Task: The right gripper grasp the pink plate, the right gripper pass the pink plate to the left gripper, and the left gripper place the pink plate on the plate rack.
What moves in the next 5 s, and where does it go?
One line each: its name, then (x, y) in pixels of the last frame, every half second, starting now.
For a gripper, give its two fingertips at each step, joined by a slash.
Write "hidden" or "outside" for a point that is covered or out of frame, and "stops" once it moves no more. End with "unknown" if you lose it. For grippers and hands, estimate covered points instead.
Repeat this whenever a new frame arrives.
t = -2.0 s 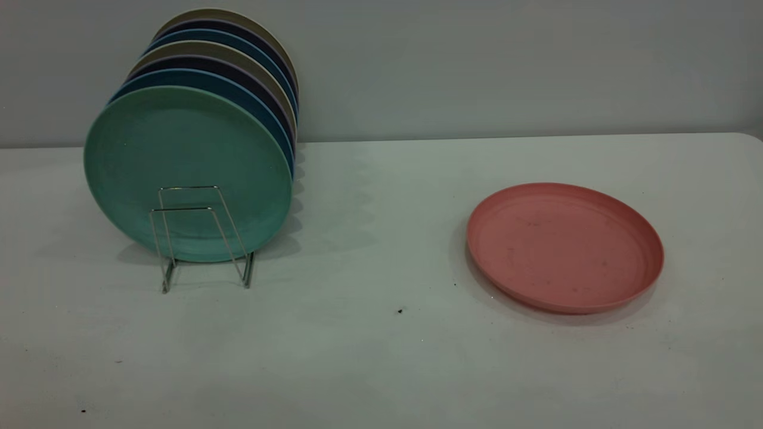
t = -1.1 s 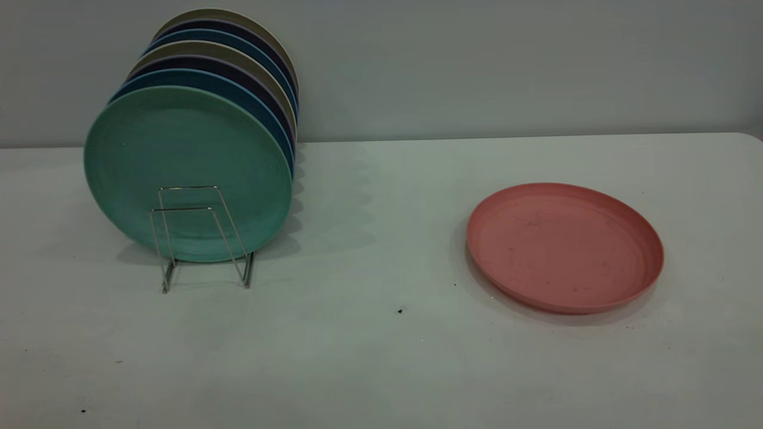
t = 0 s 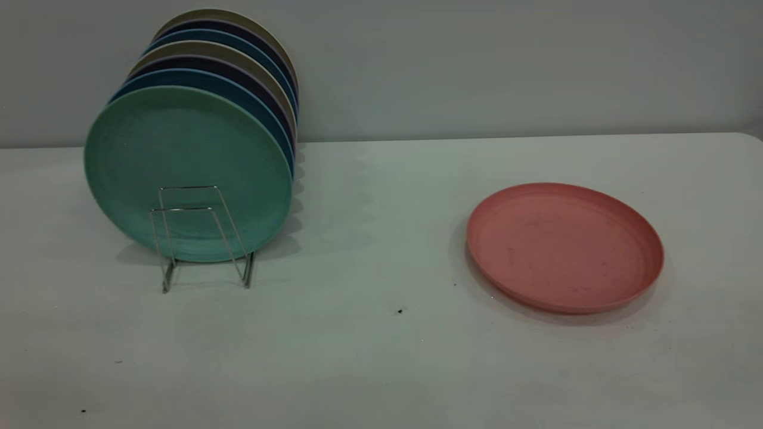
pink plate: (565, 247) (565, 247) (565, 247) (565, 247) (565, 247) (565, 247) (565, 247) (556, 249) (541, 250) (484, 218) (425, 186)
robot's left gripper: outside outside outside outside outside outside outside outside outside (91, 124)/(118, 101) (171, 137)/(195, 113)
robot's right gripper: outside outside (682, 149)/(713, 150) (663, 200)/(687, 206) (654, 218)/(675, 225) (641, 232)/(661, 239) (637, 233)/(655, 239) (635, 244)/(641, 247) (618, 246)/(619, 246) (568, 216)/(569, 216) (505, 181)/(505, 181)

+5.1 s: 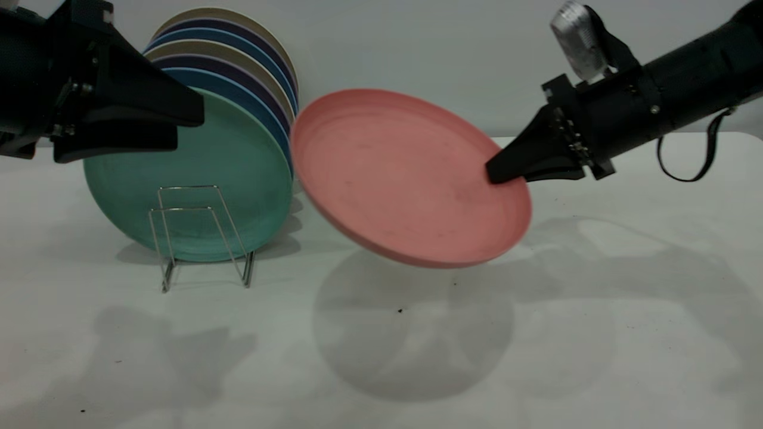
pink plate: (410, 178) (373, 187) (353, 197) (378, 209) (366, 210) (334, 209) (290, 211) (278, 219) (254, 224) (198, 176) (113, 102)
robot's left gripper: (177, 134)/(201, 110) (199, 160)/(221, 135) (210, 163)/(230, 136) (217, 164)/(235, 136) (212, 172)/(231, 146) (207, 175)/(228, 150) (210, 191)/(228, 170) (207, 191)/(213, 185) (199, 177)/(205, 175) (184, 98)/(186, 103) outside/(100, 1)
robot's right gripper: (491, 175)/(491, 176) (459, 180)/(460, 180) (420, 191)/(420, 191) (460, 190)/(461, 190) (450, 191)/(451, 192) (437, 183)/(437, 184) (387, 191)/(388, 192) (378, 183)/(386, 192) (440, 121)/(461, 160) (581, 227)/(605, 243) (627, 256)/(651, 264)

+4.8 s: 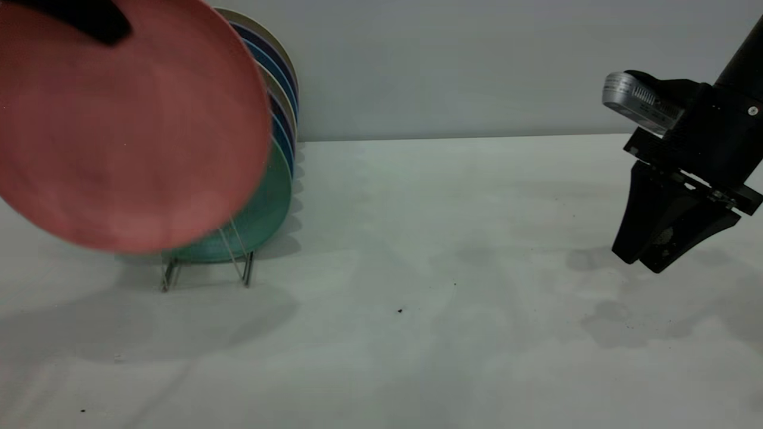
pink plate: (123, 116) (92, 73) (124, 42) (137, 65) (148, 88) (156, 107) (148, 119) (147, 142) (147, 168) (147, 193) (164, 201)
robot's left gripper: (118, 20)/(118, 27) outside outside outside outside/(158, 8) (170, 36)/(169, 44) (164, 46)/(163, 54) (157, 60)/(155, 67) (144, 72)/(137, 88) (134, 85)/(125, 102) (101, 88)/(96, 104)

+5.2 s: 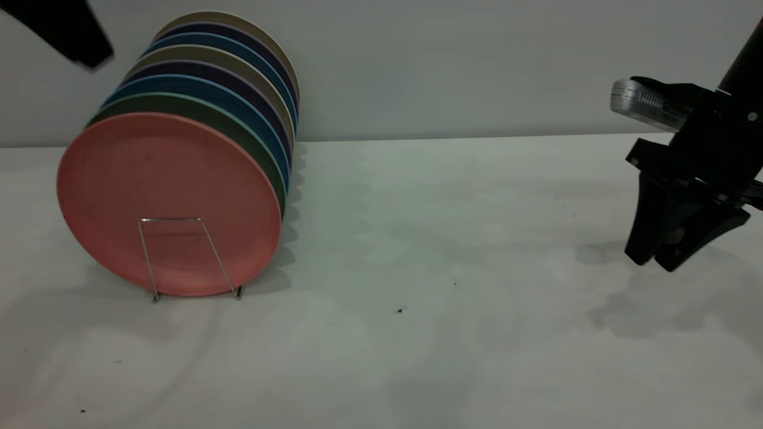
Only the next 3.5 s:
robot's left gripper: (87, 47)/(103, 51) outside outside outside outside outside outside outside
robot's right gripper: (633, 256)/(659, 262) outside outside outside outside outside outside outside

